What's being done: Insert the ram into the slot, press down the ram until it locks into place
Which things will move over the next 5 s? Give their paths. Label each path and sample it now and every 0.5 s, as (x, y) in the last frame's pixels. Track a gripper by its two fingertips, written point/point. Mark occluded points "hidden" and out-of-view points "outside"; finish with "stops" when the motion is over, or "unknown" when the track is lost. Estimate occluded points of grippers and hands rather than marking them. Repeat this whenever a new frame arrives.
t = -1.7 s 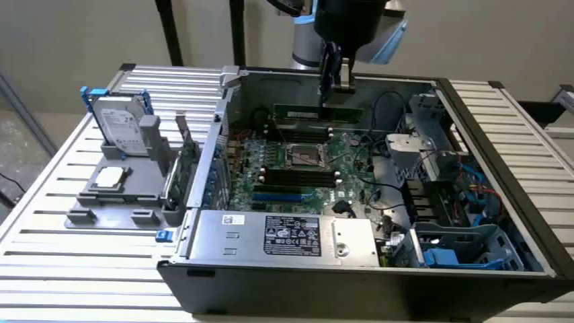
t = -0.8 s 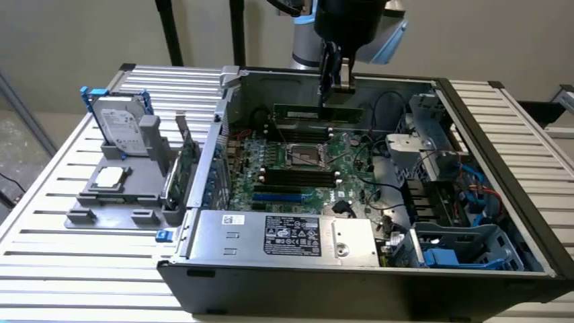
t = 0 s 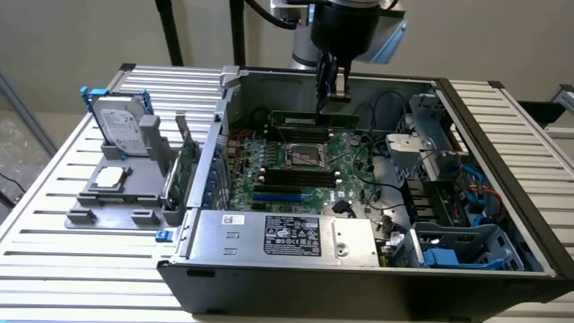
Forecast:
green RAM stick: (315, 119) (313, 124) (310, 128) (309, 132) (308, 135) (307, 138) (306, 141) (306, 145) (306, 150) (306, 155) (306, 160)
gripper: (323, 115)/(323, 117) (320, 120)/(320, 121) (317, 124)/(317, 125) (316, 128)/(316, 129) (315, 131)/(315, 132) (314, 134)/(314, 135) (313, 137)/(313, 139) (313, 141)/(313, 143) (313, 145)/(314, 147) (313, 150)/(313, 151) (313, 155)/(313, 157)

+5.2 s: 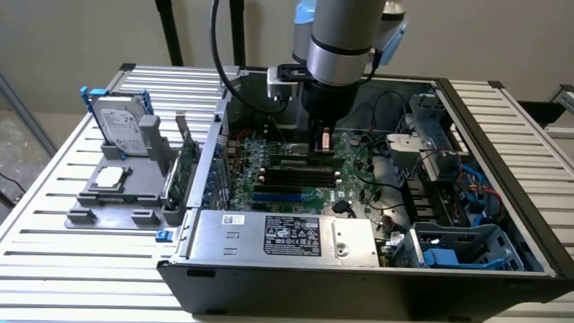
green RAM stick: (306, 161) (305, 164) (304, 166) (303, 169) (302, 171) (301, 172) stops
gripper: (312, 157)/(312, 158) (310, 161)/(310, 162) (308, 164)/(308, 165) (308, 166)/(308, 167) (307, 166)/(308, 168) (307, 168)/(307, 169) stops

